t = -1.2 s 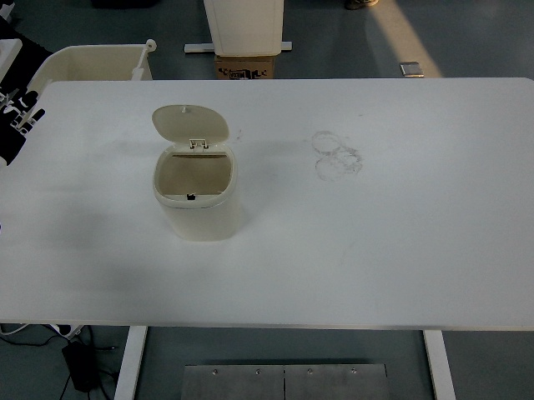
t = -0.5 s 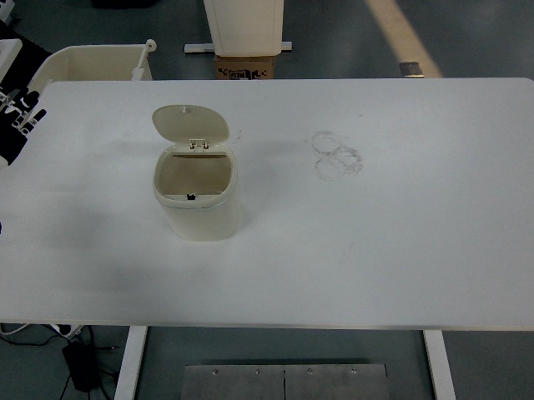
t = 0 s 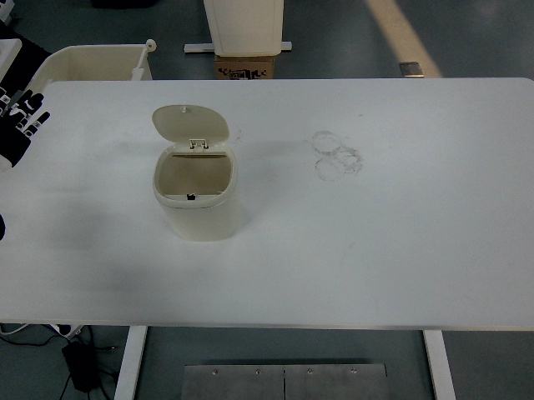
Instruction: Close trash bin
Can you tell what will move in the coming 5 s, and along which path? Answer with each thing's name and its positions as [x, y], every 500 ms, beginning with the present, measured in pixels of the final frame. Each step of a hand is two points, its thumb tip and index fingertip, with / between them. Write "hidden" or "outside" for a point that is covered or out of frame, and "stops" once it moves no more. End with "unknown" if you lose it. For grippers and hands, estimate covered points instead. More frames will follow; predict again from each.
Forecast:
cream trash bin lid: [190, 124] [190, 124] [190, 124] [190, 124] [190, 124] [190, 124] [190, 125] [191, 131] [193, 144] [194, 161] [194, 168]
black and white robot hand: [41, 96]/[48, 114] [38, 97]/[43, 117] [52, 100]/[51, 127] [127, 85]/[115, 104] [181, 54]/[163, 55] [222, 93]/[214, 63] [215, 135]/[212, 96] [198, 161]/[199, 120] [183, 188]/[181, 146] [175, 212]/[173, 170] [175, 223]/[174, 183]

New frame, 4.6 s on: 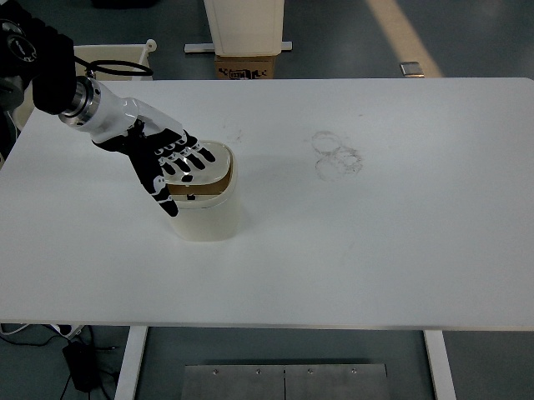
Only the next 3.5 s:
black and white robot hand: [175, 215]/[174, 173] [174, 225]/[174, 185] [175, 226]/[174, 186] [186, 202]/[184, 162] [220, 106]/[215, 77] [246, 11]/[238, 0] outside [29, 10]/[51, 38]

